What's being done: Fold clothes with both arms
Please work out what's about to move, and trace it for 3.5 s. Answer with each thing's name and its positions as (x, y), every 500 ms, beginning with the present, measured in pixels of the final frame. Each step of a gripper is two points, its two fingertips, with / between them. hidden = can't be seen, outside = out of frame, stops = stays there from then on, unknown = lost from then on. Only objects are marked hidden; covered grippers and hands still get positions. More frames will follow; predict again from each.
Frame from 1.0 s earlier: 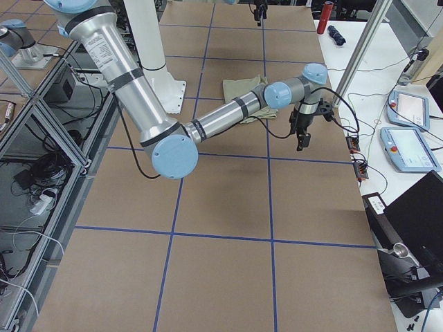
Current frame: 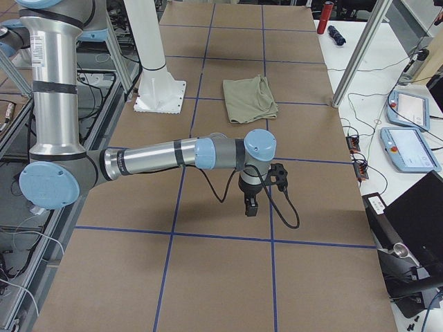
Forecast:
robot's right gripper: (244, 191)/(248, 213) (242, 192)/(245, 215) (241, 193)/(244, 216) (236, 197)/(239, 220) (231, 200)/(232, 225) stops

